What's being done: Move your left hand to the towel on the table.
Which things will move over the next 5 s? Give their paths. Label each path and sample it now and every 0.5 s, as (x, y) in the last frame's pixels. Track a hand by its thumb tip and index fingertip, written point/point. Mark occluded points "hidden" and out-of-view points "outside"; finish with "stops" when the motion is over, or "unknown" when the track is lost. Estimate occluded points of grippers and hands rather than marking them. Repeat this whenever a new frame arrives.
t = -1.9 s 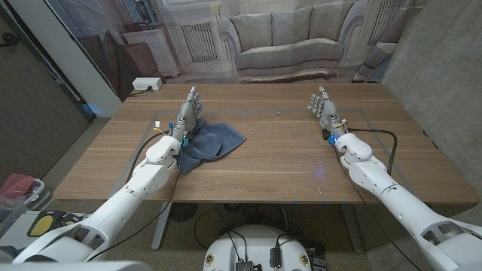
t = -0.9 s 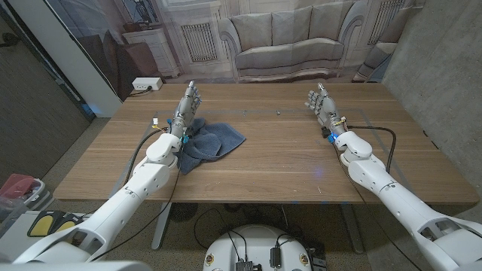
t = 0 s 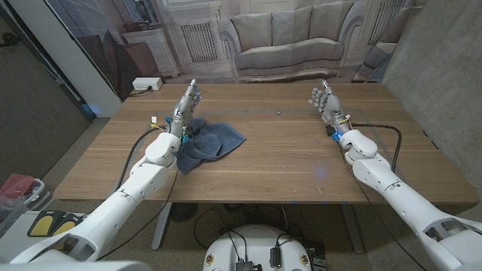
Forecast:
left robot hand: (194, 80)/(197, 86) (189, 78)/(193, 83) (186, 78)/(191, 81) (185, 78)/(191, 81) (181, 80)/(184, 81) (177, 82)/(177, 81) (172, 84)/(171, 81) (172, 88)/(168, 83) (172, 90)/(165, 85) (172, 92)/(163, 85) (173, 93)/(161, 84)
right robot hand: (324, 81)/(314, 90) (322, 81)/(313, 89) (324, 81)/(314, 90) (327, 83)/(317, 90) (327, 83)/(318, 91) (328, 83)/(318, 91) (328, 84)/(319, 91) (332, 80)/(322, 88) (336, 78)/(326, 86) (340, 76)/(330, 84) (344, 76)/(334, 83)

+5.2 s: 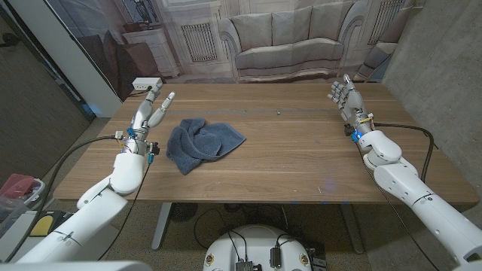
left robot hand: (173, 93)/(160, 84) (176, 95)/(160, 84) (178, 96)/(160, 84) (182, 98)/(163, 85) (185, 100)/(166, 85) (187, 101)/(169, 86) (190, 103)/(172, 86) (193, 105)/(175, 88) (194, 108)/(178, 92) (195, 112)/(179, 95) (197, 115)/(183, 98)
right robot hand: (346, 75)/(335, 83) (348, 76)/(337, 83) (351, 76)/(339, 84) (352, 76)/(340, 84) stops

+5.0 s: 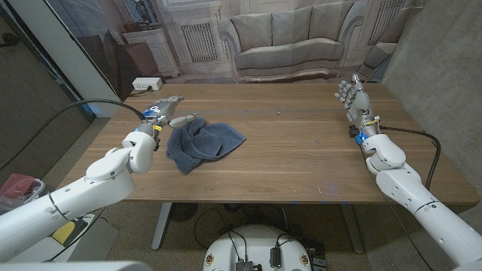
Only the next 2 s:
left robot hand: (197, 115)/(183, 98) (202, 120)/(188, 102) (206, 124)/(192, 106) (208, 128)/(195, 112) (210, 132)/(197, 115)

